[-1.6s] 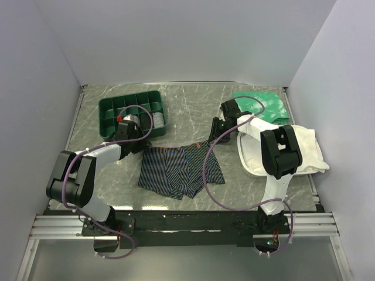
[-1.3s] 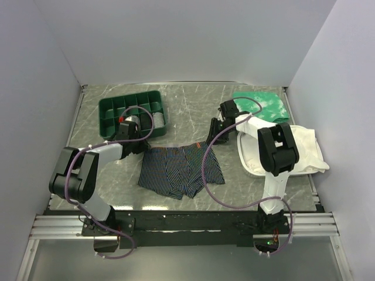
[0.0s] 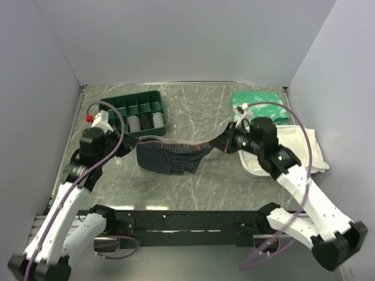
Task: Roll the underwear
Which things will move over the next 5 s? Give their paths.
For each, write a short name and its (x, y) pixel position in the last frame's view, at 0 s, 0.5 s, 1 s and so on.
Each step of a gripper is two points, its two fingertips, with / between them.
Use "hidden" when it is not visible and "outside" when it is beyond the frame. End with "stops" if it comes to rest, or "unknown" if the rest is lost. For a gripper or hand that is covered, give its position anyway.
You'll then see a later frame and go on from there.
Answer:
navy striped underwear: (171, 156) (173, 174) (177, 177) (178, 167) (178, 160) (178, 160) (178, 160) (178, 168) stops
robot's left gripper: (139, 140)/(139, 140) (130, 157)/(130, 157) (145, 149)/(145, 149) (148, 136)/(148, 136) (138, 138)/(153, 129) (148, 146)/(152, 143) (151, 173)/(151, 172) (151, 184)/(151, 183) (148, 157)/(153, 154) (149, 151)/(151, 150) (149, 149)/(149, 149)
robot's right gripper: (210, 142)/(210, 142) (213, 163)/(213, 163) (214, 150)/(214, 150) (208, 134)/(208, 134) (208, 129)/(214, 131) (200, 150)/(200, 150) (200, 171)/(200, 171) (199, 184)/(199, 184) (200, 170)/(200, 170) (202, 157)/(202, 157) (201, 159)/(201, 159)

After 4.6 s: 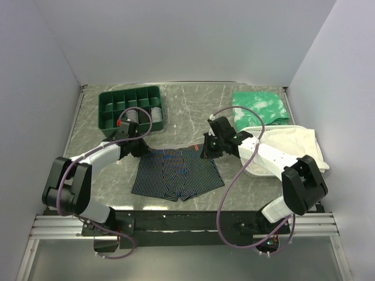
robot's left gripper: (149, 151)/(151, 150) (149, 148)/(149, 148) (139, 150)/(153, 141) (156, 124)/(171, 116) (182, 127)/(198, 123) (196, 130)/(207, 127) (201, 135)/(210, 132) (206, 143)/(214, 141) (205, 144)/(213, 142) (204, 145)/(212, 143) (204, 146)/(210, 145)
robot's right gripper: (201, 157)/(201, 157) (202, 160)/(202, 160) (210, 160)/(214, 161) (214, 166)/(221, 167) (217, 174)/(222, 175) (217, 174)/(221, 174) (217, 176)/(220, 176) stops

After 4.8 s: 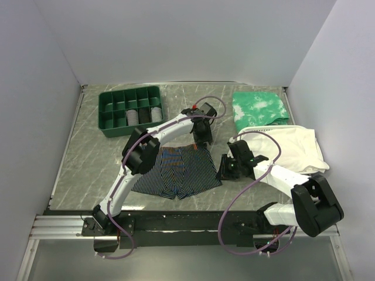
navy striped underwear: (175, 170) (175, 170) (175, 170) (175, 170) (175, 170) (175, 170) (176, 170) (174, 168) (170, 167) (163, 169) (159, 169)
robot's left gripper: (204, 146)/(210, 145) (205, 146)/(209, 145) (206, 145)/(206, 145) (206, 145)/(206, 145) (207, 145)/(207, 145) (207, 145)/(207, 145) (205, 142)/(205, 142) (203, 135)/(203, 135) (190, 129)/(190, 129) (165, 135)/(165, 135) (152, 137)/(152, 137)
robot's right gripper: (216, 177)/(219, 178) (217, 177)/(219, 178) (216, 177)/(219, 178) (215, 179)/(221, 180) (218, 177)/(223, 178) (218, 180)/(218, 180) (218, 174)/(218, 174) (214, 173)/(214, 173) (197, 169)/(197, 169) (173, 173)/(173, 173) (152, 175)/(152, 175)

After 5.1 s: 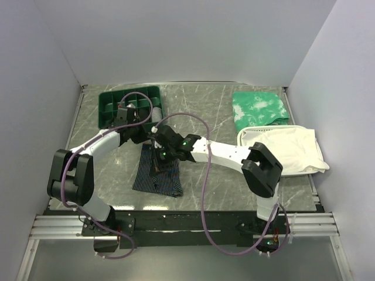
navy striped underwear: (158, 169) (157, 168) (155, 168) (155, 167) (154, 167) (153, 167) (152, 166) (151, 166) (154, 167) (156, 169) (169, 176)
robot's left gripper: (151, 137)/(151, 137) (147, 139)/(147, 139) (143, 141)/(143, 141) (138, 144)/(138, 144) (133, 147)/(133, 147) (132, 145)/(132, 145) (130, 144)/(131, 143) (126, 144)/(130, 141) (127, 157)/(132, 152) (125, 159)/(132, 152) (133, 158)/(137, 154)
robot's right gripper: (151, 176)/(151, 176) (145, 177)/(145, 177) (137, 177)/(137, 177) (136, 180)/(136, 180) (141, 186)/(141, 186) (135, 185)/(136, 185) (132, 187)/(135, 187) (159, 167)/(162, 167) (175, 182)/(178, 182) (184, 184)/(186, 184) (199, 186)/(201, 186)

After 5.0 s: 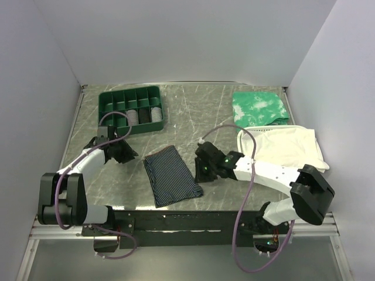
robot's left gripper: (134, 157)/(137, 154) (141, 167)/(144, 164) (143, 165)/(145, 163) (145, 159)/(146, 159) (147, 154)/(147, 154) (146, 152)/(150, 149) (146, 147)/(151, 144) (151, 152)/(155, 149) (150, 152)/(154, 149) (154, 149)/(154, 149) (151, 146)/(151, 146)
robot's right gripper: (195, 182)/(198, 181) (179, 177)/(182, 176) (180, 182)/(182, 182) (184, 190)/(187, 189) (184, 191)/(186, 190) (182, 190)/(185, 190) (181, 178)/(184, 178) (182, 179)/(185, 179) (183, 182)/(186, 182) (183, 184)/(186, 184) (184, 189)/(187, 189)

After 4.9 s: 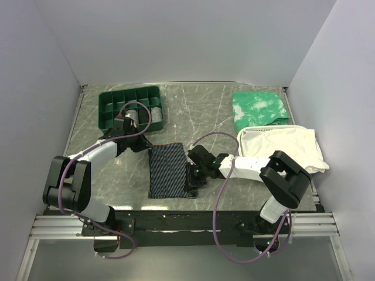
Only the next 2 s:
robot's left gripper: (152, 145)/(152, 145) (148, 151)/(149, 150) (143, 147)/(150, 143) (151, 153)/(152, 152) (158, 161)/(158, 161)
robot's right gripper: (185, 189)/(188, 189) (184, 189)/(187, 189) (175, 177)/(179, 177) (173, 151)/(173, 151) (172, 149)/(172, 149)

